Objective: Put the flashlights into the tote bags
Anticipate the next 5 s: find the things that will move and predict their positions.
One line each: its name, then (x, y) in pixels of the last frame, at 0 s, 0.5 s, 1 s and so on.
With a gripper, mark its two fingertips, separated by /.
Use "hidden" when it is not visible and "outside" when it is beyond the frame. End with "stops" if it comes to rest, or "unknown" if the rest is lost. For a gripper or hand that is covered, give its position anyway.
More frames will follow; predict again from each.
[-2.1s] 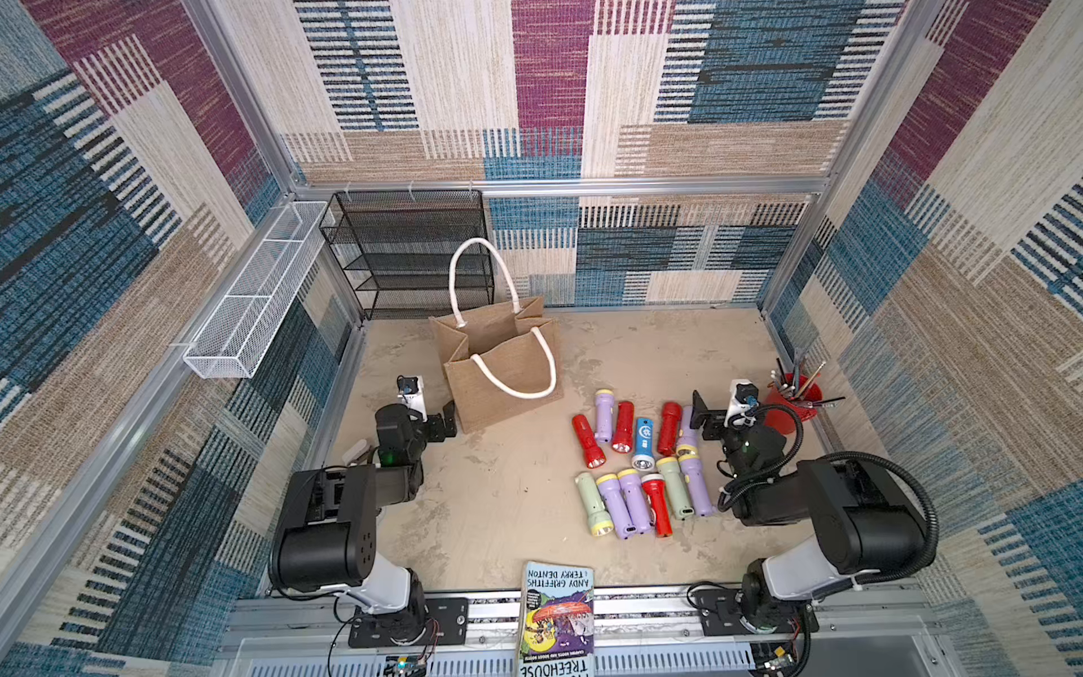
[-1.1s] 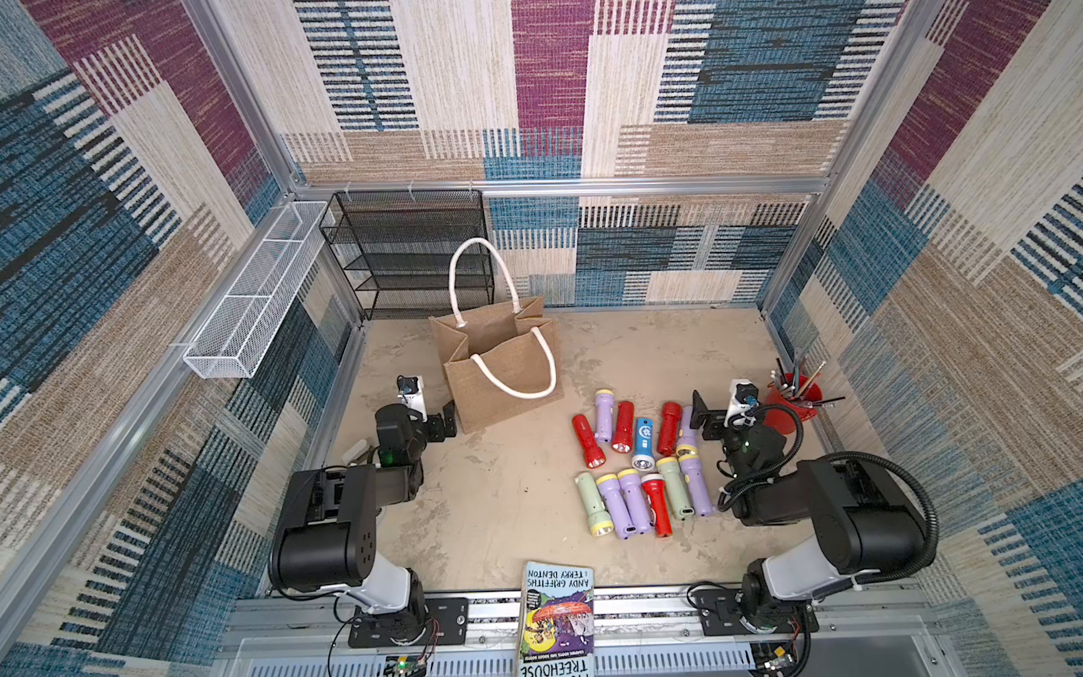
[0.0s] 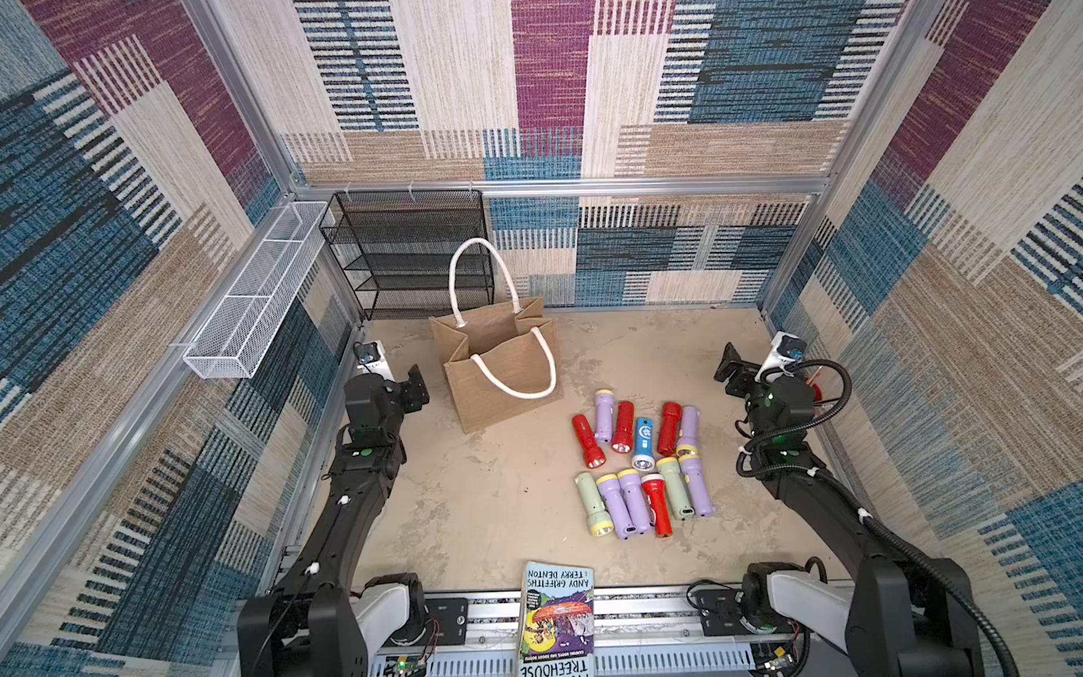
brown tote bag: (498, 361) (498, 361) (498, 362) (498, 364) (498, 366) (501, 375) (498, 386) (491, 397) (487, 408) (487, 417) (494, 420)
robot's left gripper: (377, 377)/(416, 368) (391, 343)/(421, 333) (438, 334)/(466, 326) (448, 343)/(468, 338) (454, 351)/(457, 350) (452, 367)/(455, 366) (459, 379)/(461, 378) (451, 397)/(461, 393) (430, 380)/(454, 373) (451, 363)/(478, 363) (458, 401)/(469, 402)
robot's right gripper: (728, 346)/(773, 357) (687, 317)/(720, 328) (567, 300)/(595, 303) (489, 323)/(514, 326) (490, 336)/(514, 341) (497, 346)/(521, 351) (496, 360)/(517, 369) (502, 376)/(504, 376) (504, 397)/(505, 396) (509, 401)/(510, 401) (520, 402)/(521, 402)

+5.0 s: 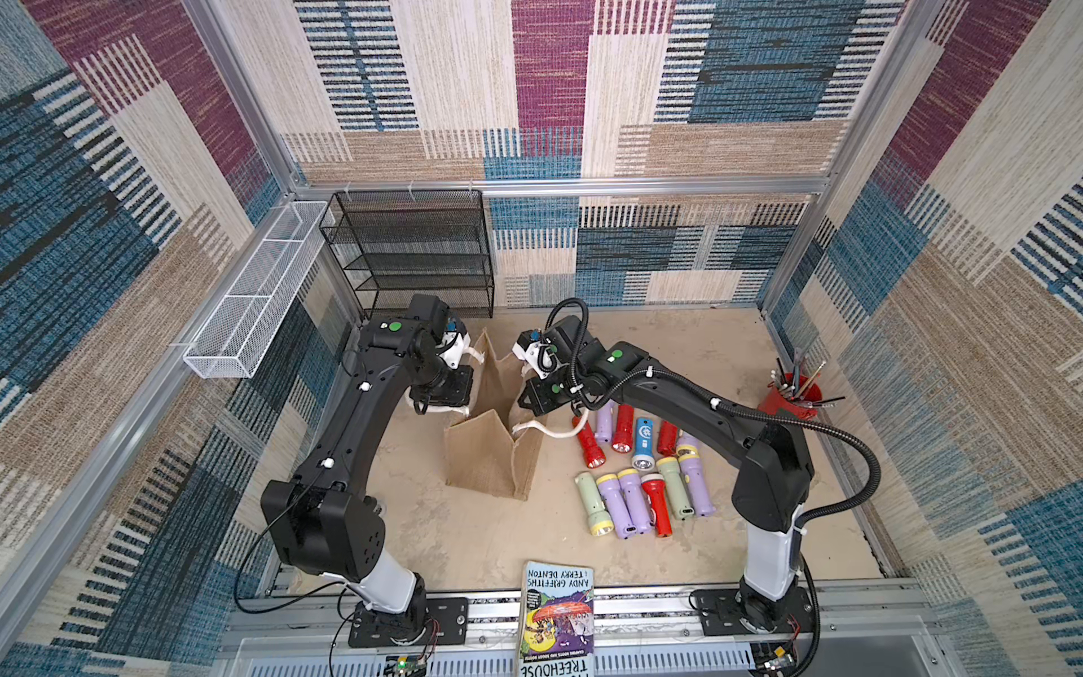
brown tote bag: (494, 420) (504, 417) (508, 422) (511, 423) stops
purple flashlight: (689, 430) (689, 430) (689, 430) (689, 430) (689, 430) (689, 430) (689, 430) (692, 430) (695, 427) (661, 385) (604, 320)
robot's left gripper: (458, 401)/(469, 402) (451, 411)/(454, 410) (460, 426)/(463, 425) (471, 412)/(473, 411) (477, 412)/(479, 411) stops
robot's right gripper: (520, 402)/(521, 402) (542, 394)/(543, 393) (546, 387)/(551, 385) (540, 383)/(556, 377) (588, 366)/(610, 361) (681, 400)/(703, 407) (681, 411)/(701, 419) (684, 421)/(702, 427) (686, 424)/(701, 428) (684, 384)/(698, 389) (613, 300)/(627, 302)

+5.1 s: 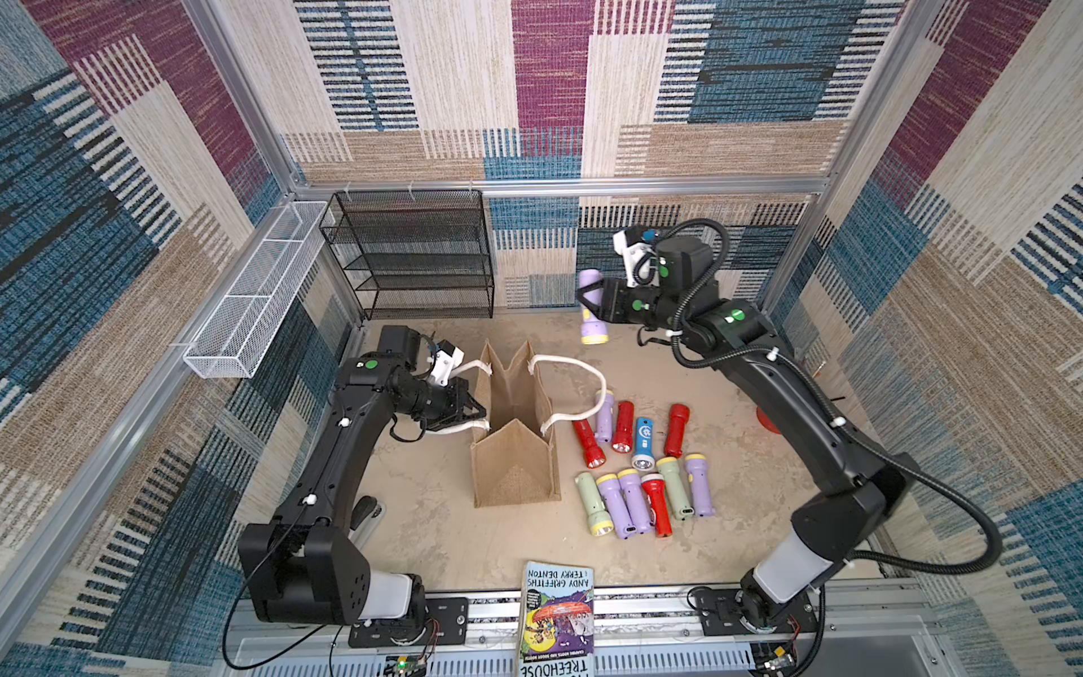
purple flashlight: (592, 306) (555, 353) (517, 399) (513, 421) hidden hidden hidden hidden hidden hidden hidden
robot's right gripper: (579, 294)/(593, 295) (460, 347)/(474, 344) (487, 399)/(500, 395) (505, 417)/(518, 412) (506, 430)/(519, 425) (502, 427)/(523, 419) (486, 391)/(508, 382) (571, 348)/(597, 344) (665, 405)/(695, 414) (662, 427)/(689, 435) (661, 438)/(684, 444)

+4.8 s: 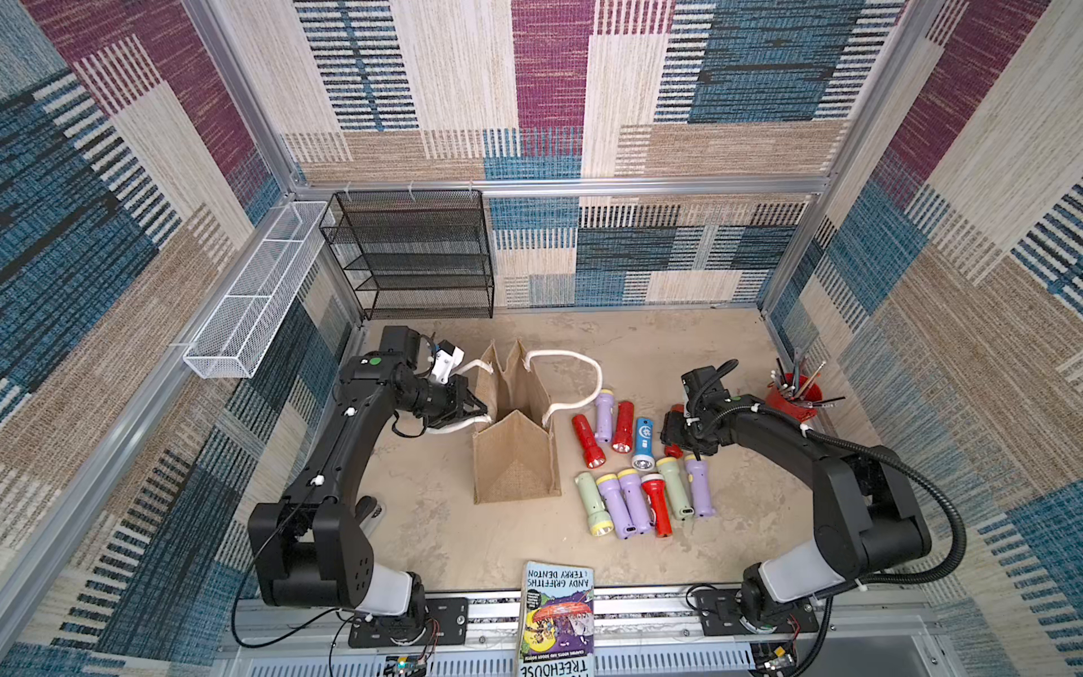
red flashlight: (677, 430) (677, 430) (675, 428) (674, 366) (585, 301) (498, 348) (490, 376) (501, 400) (512, 423) hidden hidden
robot's right gripper: (662, 436)/(687, 443) (662, 437)/(682, 441) (666, 433)/(681, 437) (660, 371)/(675, 375) (575, 309)/(588, 309) (472, 352)/(485, 348) (494, 408)/(506, 404) (505, 426)/(518, 422) (515, 440)/(528, 435) (516, 443)/(532, 436) (507, 426)/(527, 416)

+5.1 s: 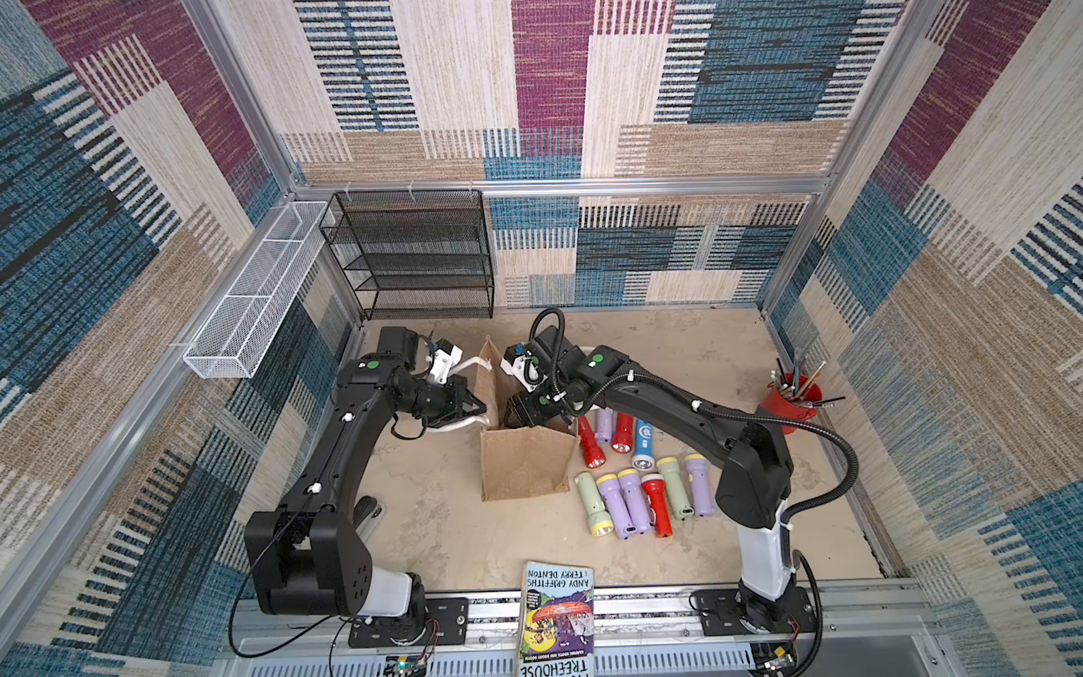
purple flashlight: (699, 486) (699, 486) (699, 486) (699, 486) (699, 486) (699, 486) (701, 488) (699, 488) (695, 488) (689, 448) (680, 379)
robot's right gripper: (504, 423)/(525, 413) (551, 377)/(572, 371) (669, 419)/(700, 427) (687, 482)/(720, 496) (688, 479)/(721, 496) (690, 482)/(719, 497) (689, 497)/(710, 508) (686, 496)/(703, 505) (679, 501)/(697, 511) (683, 493)/(698, 500) (676, 401)/(691, 409)

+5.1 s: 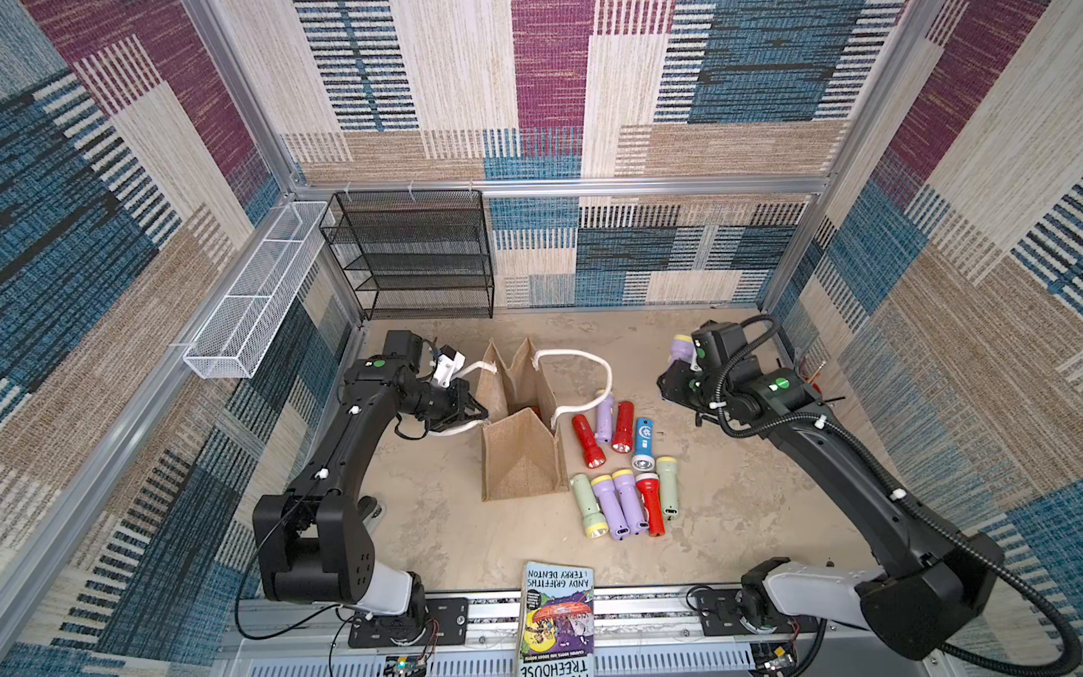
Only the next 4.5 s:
purple flashlight: (679, 366) (530, 311) (503, 366) (503, 386) (501, 401) (513, 398) (512, 410) (511, 423) (511, 423) hidden
robot's right gripper: (659, 382)/(675, 388) (518, 330)/(533, 329) (495, 387)/(509, 383) (498, 408)/(511, 403) (500, 423)/(513, 418) (512, 422)/(525, 415) (497, 431)/(509, 426) (508, 452)/(520, 448) (502, 449)/(522, 441) (496, 417)/(517, 407)

